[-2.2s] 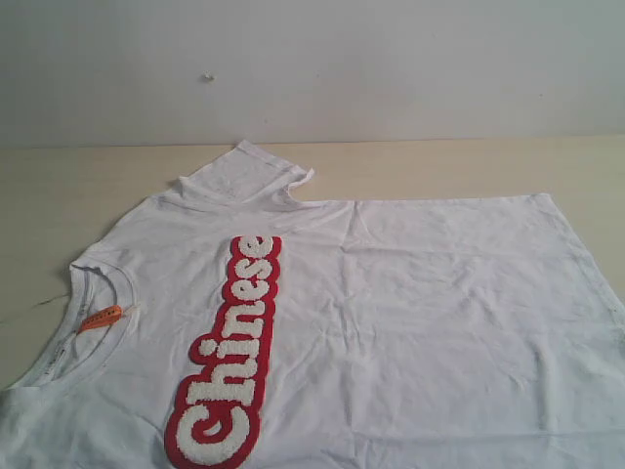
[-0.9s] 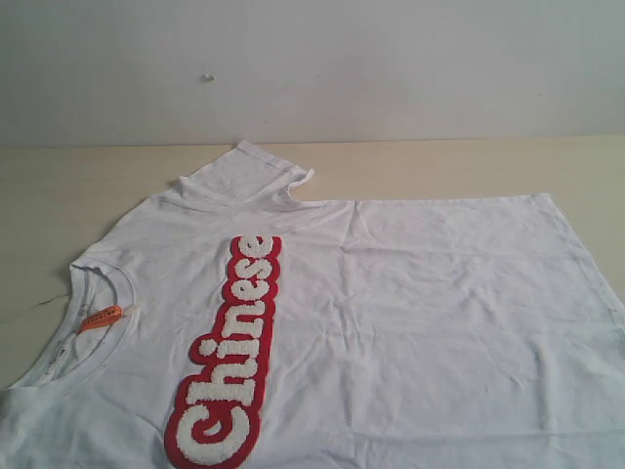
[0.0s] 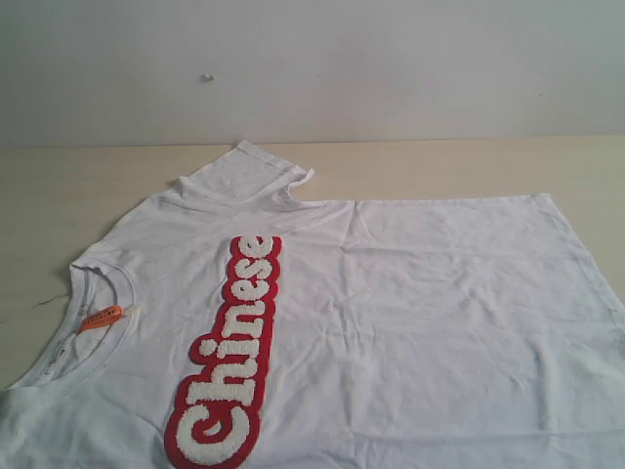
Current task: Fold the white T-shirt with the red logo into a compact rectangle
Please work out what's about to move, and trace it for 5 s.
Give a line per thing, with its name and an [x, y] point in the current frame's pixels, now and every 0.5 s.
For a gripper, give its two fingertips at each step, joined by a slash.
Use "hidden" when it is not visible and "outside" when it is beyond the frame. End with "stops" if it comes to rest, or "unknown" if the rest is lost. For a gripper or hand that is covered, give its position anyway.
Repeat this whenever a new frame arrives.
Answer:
robot's left gripper: outside outside outside outside outside [86, 321]/[86, 322] [77, 355]/[82, 404] [61, 342]/[76, 423] [59, 342]/[85, 431] [92, 303]/[58, 408] [92, 260]/[63, 336]
robot's right gripper: outside outside outside outside outside [558, 201]/[558, 201] [531, 327]/[531, 326] [518, 363]/[519, 307] [530, 420]/[514, 279] [575, 414]/[532, 280] [591, 359]/[562, 257]

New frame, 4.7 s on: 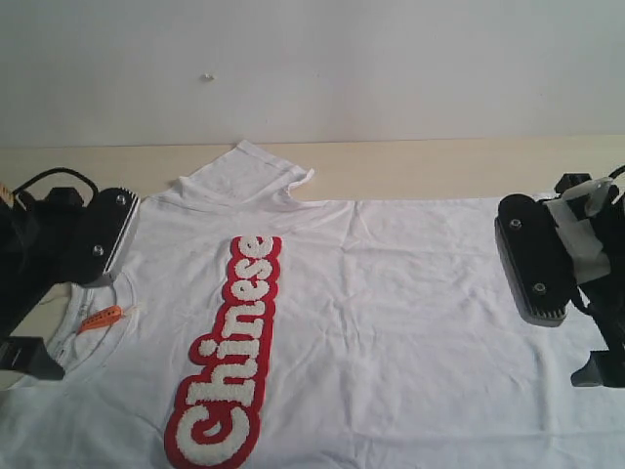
white T-shirt with red logo: [322, 337] [322, 337] [322, 337] [322, 337] [324, 336] [326, 335] [312, 315] [288, 268] [274, 218] [276, 268] [297, 341]
robot's left gripper: [95, 294]/[57, 387] [106, 266]/[75, 340] [120, 283]/[90, 351] [126, 301]/[98, 367] [127, 307]/[101, 372] [128, 320]/[118, 350] [119, 296]/[118, 300] [55, 161]/[54, 165] outside outside outside
robot's right gripper: [573, 390]/[533, 270] [577, 359]/[550, 264] [587, 382]/[561, 293] [587, 394]/[558, 311] [579, 373]/[566, 338] [570, 353]/[570, 351] [571, 323]/[571, 321] [600, 195]/[600, 193] outside outside outside

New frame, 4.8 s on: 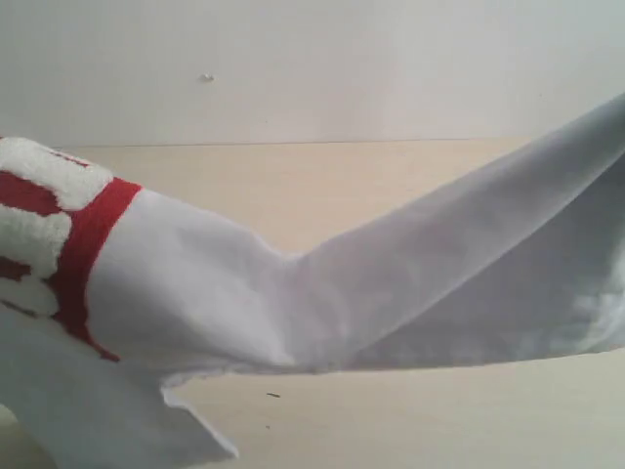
white T-shirt with red logo: [278, 303] [324, 398] [338, 437] [305, 394] [285, 360] [269, 327] [259, 324] stops
robot's left gripper: outside outside outside [0, 255]/[3, 260] [38, 256]/[40, 260] [58, 245]/[61, 248] [50, 203]/[81, 234] [11, 193]/[35, 212] outside outside outside/[11, 435]
robot's right gripper: outside outside outside [536, 299]/[537, 297] [512, 277]/[513, 275] [477, 231]/[482, 225] [461, 254]/[493, 211] [473, 267]/[506, 225] [478, 271]/[483, 267] [432, 275]/[433, 275] [401, 342]/[402, 342]

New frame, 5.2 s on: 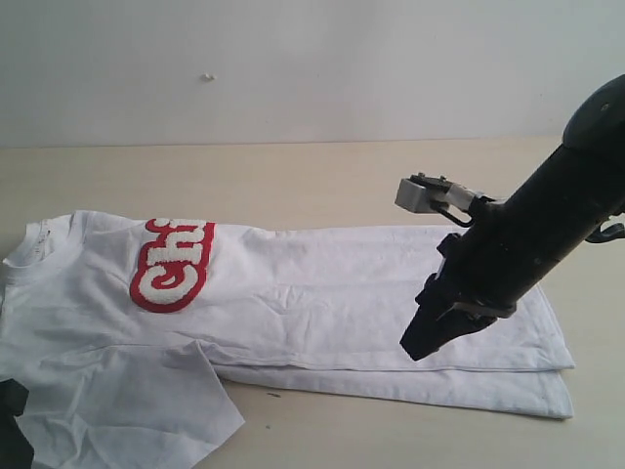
white T-shirt with red logo: [259, 324] [259, 324] [259, 324] [275, 319] [289, 313] [291, 307] stops
robot's left gripper: outside/[32, 464] outside/[37, 466] outside [102, 452]/[103, 451] [130, 290]/[131, 289] [126, 242]/[145, 214] [127, 224]/[146, 196] [98, 287]/[126, 272] [68, 321]/[101, 311] [57, 305]/[91, 296] [20, 266]/[64, 253]
robot's right gripper: [398, 356]/[398, 355] [390, 354]/[390, 354] [387, 351]/[387, 351] [383, 348]/[383, 348] [383, 348]/[383, 347] [382, 346]/[382, 346] [382, 345]/[382, 345] [416, 316]/[416, 316] [467, 312]/[467, 311] [472, 347]/[472, 347] [473, 340]/[474, 340]

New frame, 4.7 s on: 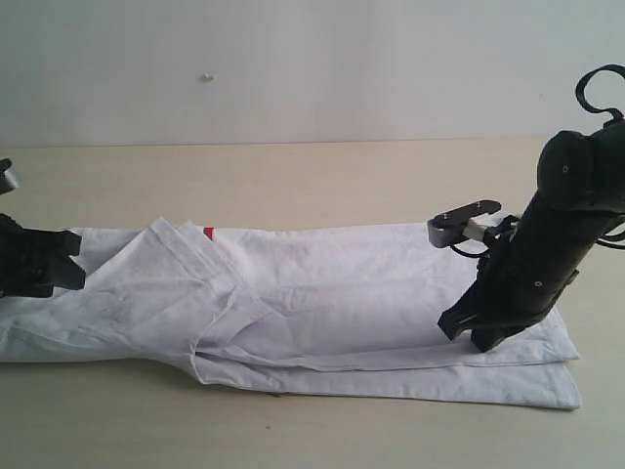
white T-shirt with red logo: [291, 307] [291, 307] [291, 307] [291, 307] [291, 307] [291, 307] [291, 307] [291, 307] [300, 309] [317, 311] [279, 302]
robot's left gripper: [52, 290]/[86, 281] outside/[27, 250] [14, 231]/[27, 220] [51, 261]/[51, 261] [30, 257]/[51, 242] outside/[7, 253] outside/[11, 269] outside/[34, 277] [42, 327]/[69, 291] [87, 341]/[91, 336] [20, 305]/[24, 300]
robot's right gripper: [473, 348]/[473, 348] [469, 317]/[470, 316] [444, 326]/[445, 326] [444, 327]/[445, 327] [444, 327]/[445, 327] [444, 330]/[445, 329] stops

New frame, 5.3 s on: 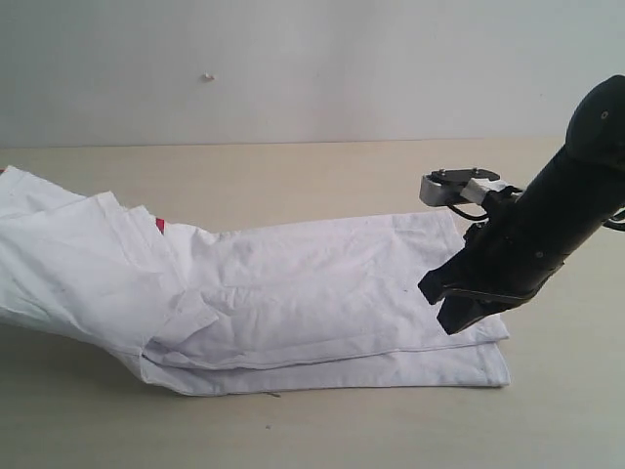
white T-shirt with red logo: [244, 293] [243, 283] [277, 281] [308, 279] [321, 290] [334, 300] [338, 304] [338, 304] [337, 306] [324, 316] [313, 324]
robot's left gripper: outside [26, 201]/[30, 195] [140, 172]/[143, 165] [261, 182]/[266, 176] [349, 226]/[363, 210] [363, 215]/[390, 189] [320, 280]/[350, 269] [313, 331]/[343, 320] [311, 340]/[341, 330] [288, 359]/[319, 352] [279, 342]/[308, 333]
robot's right gripper: [438, 331]/[438, 330] [437, 330]/[437, 330] [444, 287]/[444, 287] [453, 248]/[453, 248] [447, 253]/[447, 252] [447, 255]/[447, 255] [437, 257]/[438, 257] [434, 270]/[434, 270] [436, 291]/[436, 291] [417, 305]/[417, 305] [413, 280]/[414, 280]

